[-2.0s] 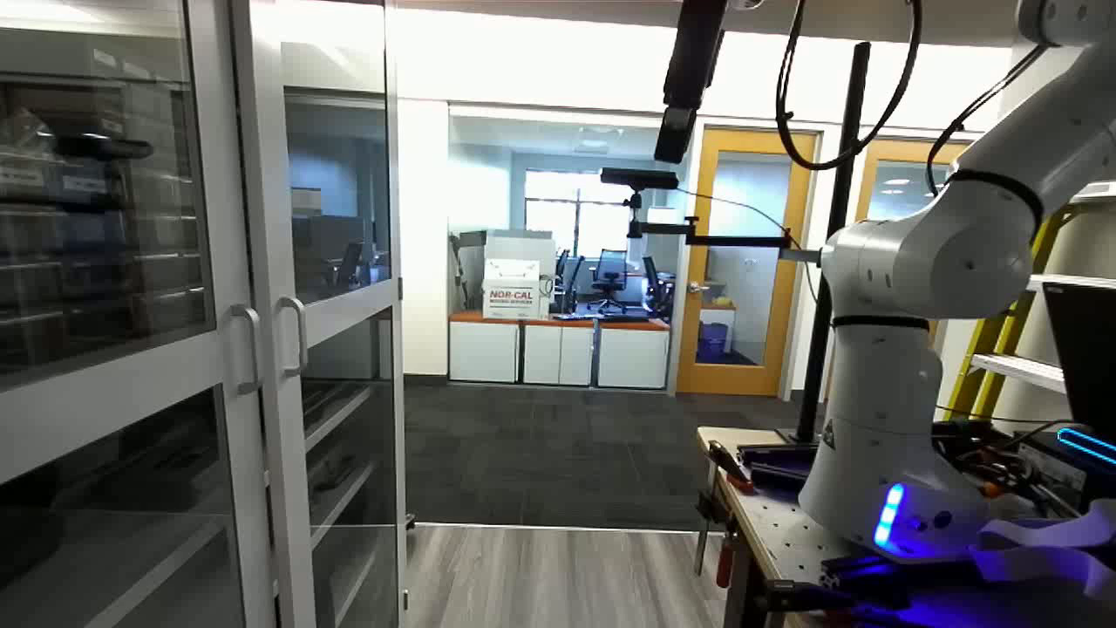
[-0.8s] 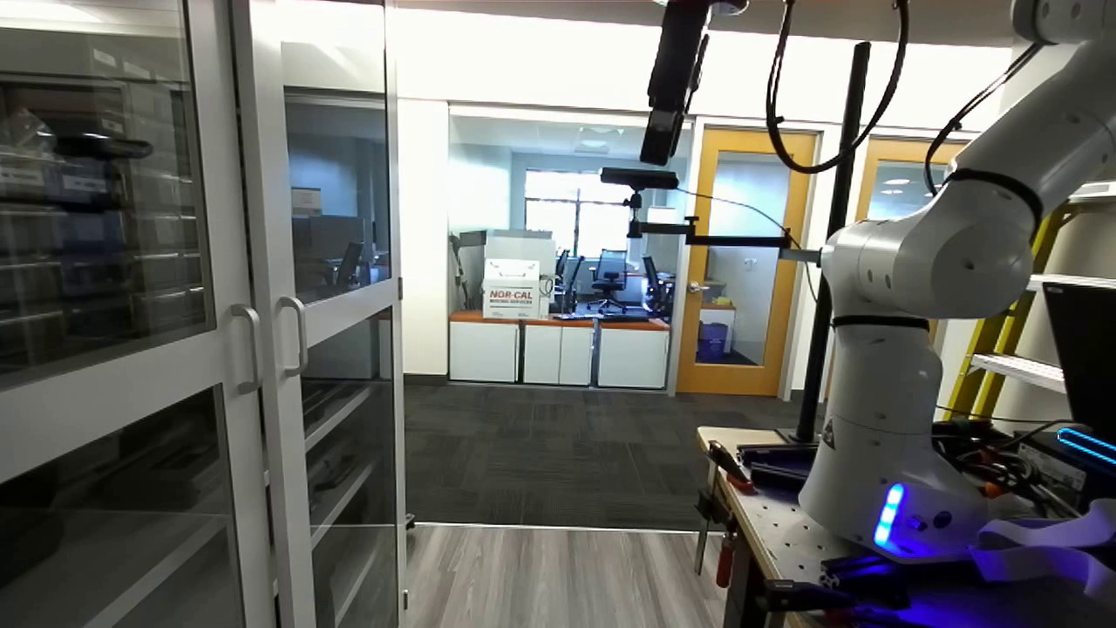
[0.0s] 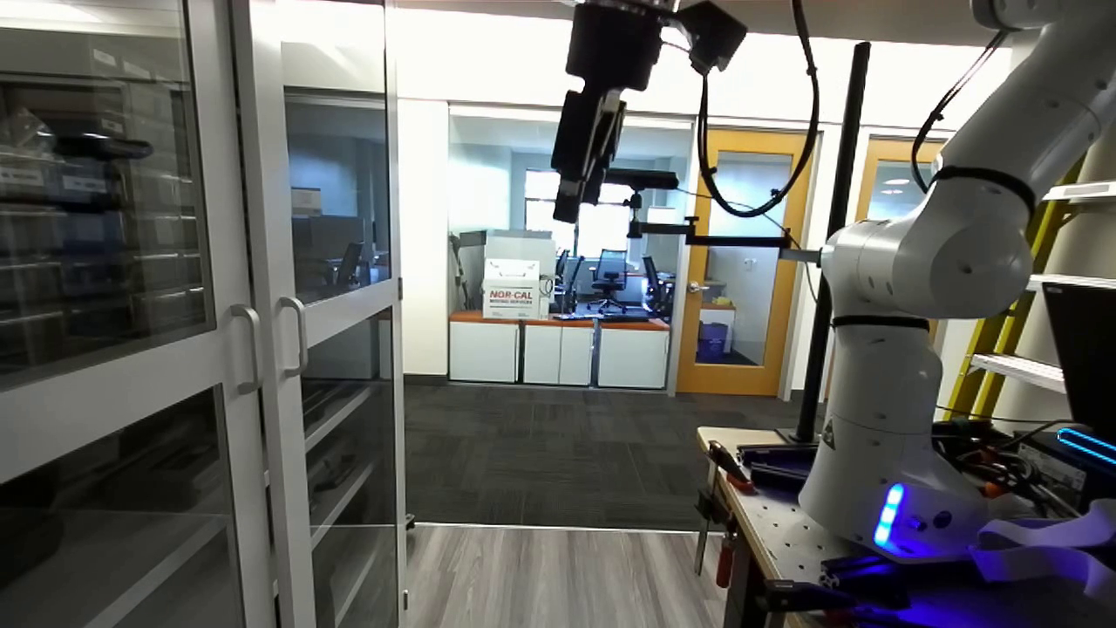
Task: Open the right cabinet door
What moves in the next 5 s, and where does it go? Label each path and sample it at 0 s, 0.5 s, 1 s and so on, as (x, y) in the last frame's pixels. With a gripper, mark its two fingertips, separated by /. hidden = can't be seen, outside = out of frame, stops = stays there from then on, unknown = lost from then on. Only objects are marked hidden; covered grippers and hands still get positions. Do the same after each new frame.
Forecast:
gripper: (583, 203)/(561, 218) (567, 218)/(542, 235) (566, 218)/(541, 235) (546, 225)/(519, 243) (508, 244)/(478, 265) (465, 270)/(435, 294) (445, 278)/(414, 301) (444, 283)/(413, 306) (414, 283)/(380, 303) (390, 298)/(355, 319) (365, 303)/(328, 325)

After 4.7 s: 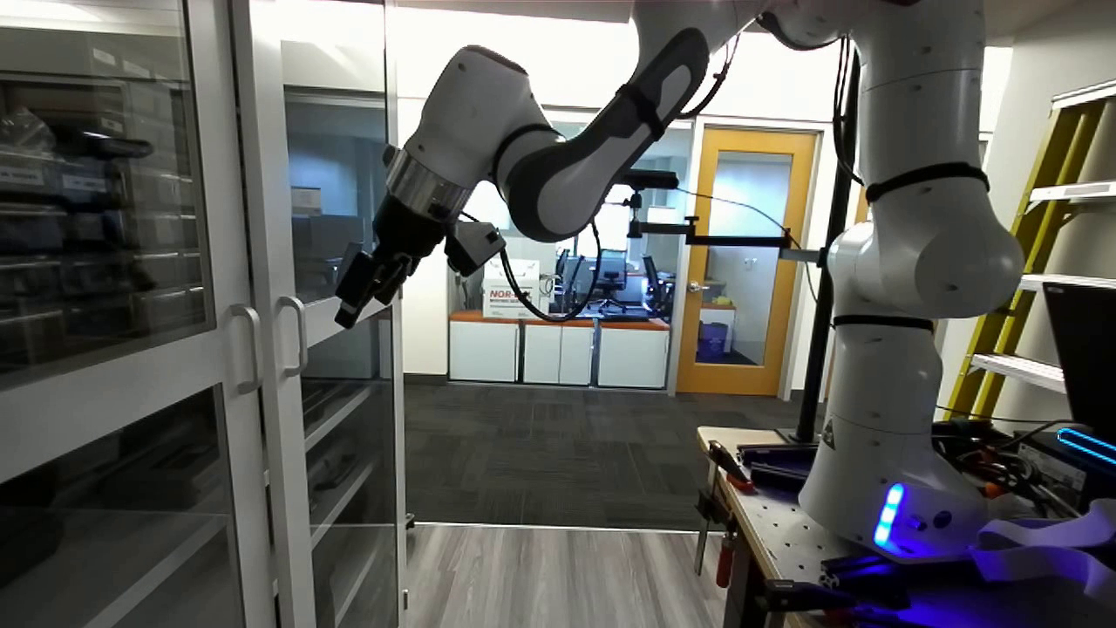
gripper: (377, 301)/(342, 323) (359, 305)/(322, 327) (359, 310)/(322, 333) (363, 315)/(327, 338) (345, 316)/(309, 337) (328, 330)/(299, 346) (314, 336)/(303, 342) (304, 343)/(304, 343) (311, 336)/(301, 344) (304, 328)/(280, 349) (299, 341)/(287, 351)

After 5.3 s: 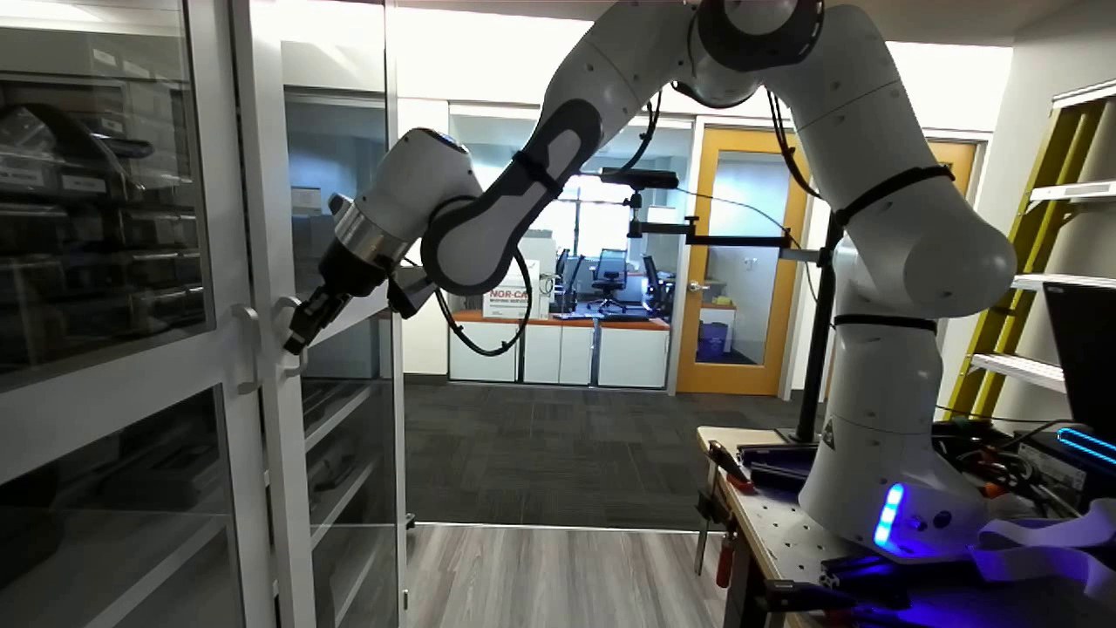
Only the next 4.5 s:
gray-framed glass cabinet door: (331, 319) (341, 319) (359, 319) (376, 318) (394, 318) (412, 318) stops
gripper: (297, 344)/(290, 349) (310, 345)/(305, 349) (344, 345)/(339, 350) (375, 345)/(371, 349) (414, 343)/(409, 348) (448, 328)/(437, 347) (464, 325)/(448, 350) (471, 335)/(457, 354) (496, 315)/(485, 332) (509, 304)/(499, 319)

